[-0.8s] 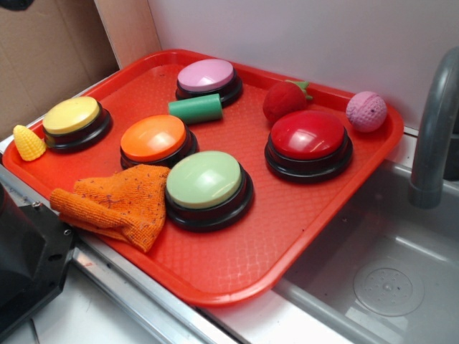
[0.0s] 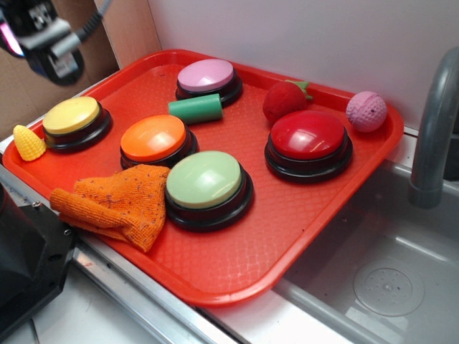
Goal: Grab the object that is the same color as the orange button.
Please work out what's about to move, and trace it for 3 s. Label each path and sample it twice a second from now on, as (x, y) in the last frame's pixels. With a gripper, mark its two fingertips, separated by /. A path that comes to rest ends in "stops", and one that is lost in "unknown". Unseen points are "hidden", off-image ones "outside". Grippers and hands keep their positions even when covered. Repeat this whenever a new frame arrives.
orange cloth: (116, 205) (116, 205) (116, 205) (116, 204) (115, 203) (114, 201) (110, 196)
robot's right gripper: (36, 52)/(71, 70) (84, 138)/(115, 165) (104, 189)/(133, 220) (123, 217)/(150, 248) (131, 219)/(148, 238) (124, 213)/(132, 222) (111, 161)/(121, 168)

